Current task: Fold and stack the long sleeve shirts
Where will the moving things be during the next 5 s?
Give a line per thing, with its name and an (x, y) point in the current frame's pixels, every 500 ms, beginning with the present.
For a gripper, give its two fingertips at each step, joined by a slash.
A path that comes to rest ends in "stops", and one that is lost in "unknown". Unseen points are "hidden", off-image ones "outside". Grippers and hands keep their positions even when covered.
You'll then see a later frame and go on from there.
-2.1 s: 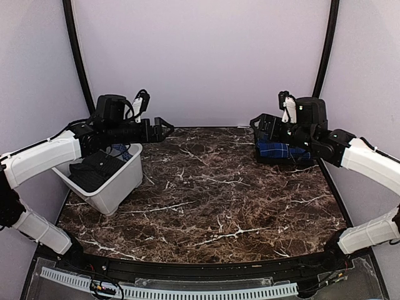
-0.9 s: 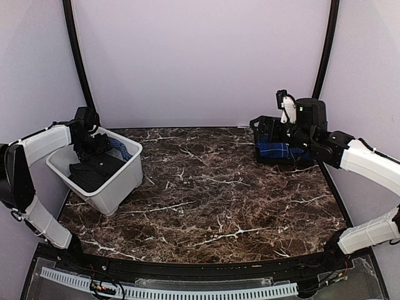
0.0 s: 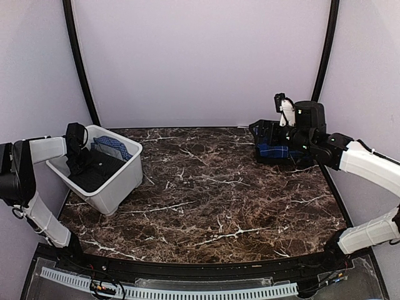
dark pinstriped shirt: (96, 171) (96, 171) (96, 171) (101, 157) (115, 121) (161, 130) (213, 194) (216, 197) (216, 197) (216, 197) (226, 197)
left gripper: (81, 171)/(76, 173) (87, 168)/(81, 170) (90, 163)/(84, 165) (97, 133)/(93, 136) (119, 70)/(117, 74) (180, 79)/(179, 83) (236, 157)/(235, 162) (204, 167)/(200, 171) (194, 170)/(190, 174) (187, 173)/(183, 178) (193, 163)/(190, 167)
right gripper: (249, 126)/(252, 134) (247, 127)/(251, 136) (246, 128)/(251, 136) (246, 127)/(251, 135) (248, 122)/(252, 131) (254, 120)/(257, 130) (259, 126)/(262, 135) (230, 163)/(237, 174) (221, 167)/(227, 176) (214, 170)/(218, 175) (236, 179)/(239, 184)

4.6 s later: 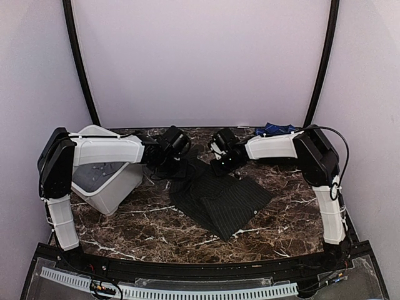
dark pinstriped shirt: (216, 197) (230, 196) (233, 193) stops
white plastic bin: (97, 171) (97, 171) (97, 171) (96, 172) (88, 180) (87, 185) (86, 186) (86, 186) (86, 186) (83, 183) (80, 180)
left gripper: (186, 174)/(182, 178) (196, 159)/(193, 163) (199, 150)/(197, 154) (172, 149)/(171, 156) (159, 164)/(158, 171) (163, 178)/(162, 184) (163, 184)/(162, 190) (174, 177)/(173, 182) (140, 133)/(139, 139) (127, 139)/(123, 142) (117, 148)/(108, 149)
right gripper: (212, 170)/(217, 175) (245, 182)/(248, 187) (254, 170)/(256, 177) (240, 151)/(242, 161) (236, 151)/(238, 161) (234, 154)/(236, 164) (233, 155)/(236, 165) (233, 157)/(236, 167) stops

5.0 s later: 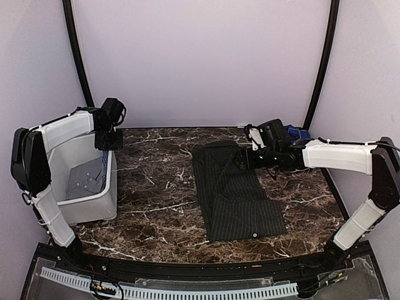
dark pinstriped shirt: (233, 193) (233, 193) (233, 193) (233, 193) (233, 193) (231, 191) (230, 188) (221, 179) stops
left gripper: (116, 149)/(106, 150) (119, 140)/(114, 147) (126, 135)/(125, 146) (163, 156)/(162, 165) (200, 177)/(198, 184) (203, 170)/(201, 176) (206, 160)/(202, 165) (199, 146)/(196, 151) (203, 168)/(200, 173) (205, 175)/(202, 179) (202, 182)/(198, 186)
right gripper: (236, 158)/(239, 168) (235, 160)/(238, 170) (235, 163)/(239, 172) (242, 173)/(245, 183) (249, 184)/(251, 193) (245, 182)/(248, 190) (241, 180)/(244, 186) (245, 176)/(247, 184) (248, 187)/(251, 193) stops

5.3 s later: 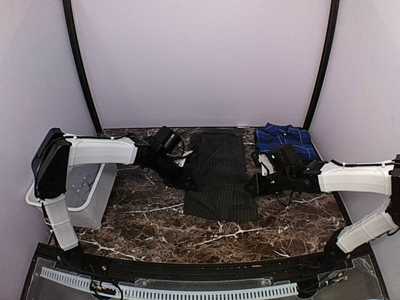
dark pinstriped shirt: (219, 179) (217, 188) (217, 191) (217, 192) (217, 197) (217, 201) stops
left gripper: (199, 187)/(196, 191) (189, 224)/(185, 227) (196, 216)/(191, 220) (203, 207)/(198, 211) (193, 229)/(188, 232) (195, 223)/(189, 226) (206, 194)/(200, 197) (210, 179)/(204, 183) (206, 181)/(200, 184) stops
right gripper: (244, 187)/(249, 193) (246, 223)/(250, 228) (245, 217)/(249, 223) (238, 211)/(243, 217) (239, 226)/(245, 231) (235, 231)/(241, 236) (235, 216)/(241, 223) (238, 199)/(242, 206) (239, 195)/(243, 201) stops

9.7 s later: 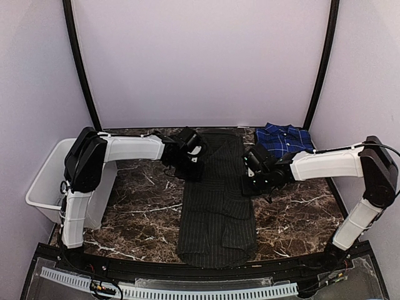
dark pinstriped shirt: (217, 202) (217, 201) (218, 201) (219, 199) (223, 196) (228, 191) (229, 189) (229, 188) (226, 182) (219, 181) (214, 183)
left gripper: (202, 178)/(198, 181) (197, 166)/(193, 170) (192, 155)/(189, 160) (194, 159)/(191, 164) (189, 158)/(186, 163) (189, 158)/(187, 164) (192, 172)/(189, 177) (191, 166)/(188, 170) (156, 124)/(153, 126) (107, 93)/(104, 95) (97, 92)/(94, 94)
right gripper: (241, 189)/(244, 196) (248, 175)/(250, 180) (255, 160)/(257, 165) (272, 145)/(274, 150) (293, 128)/(295, 133) (314, 104)/(316, 109) (319, 93)/(320, 98) (317, 92)/(318, 97) (317, 75)/(318, 80) (335, 74)/(336, 79) (338, 75)/(339, 80)

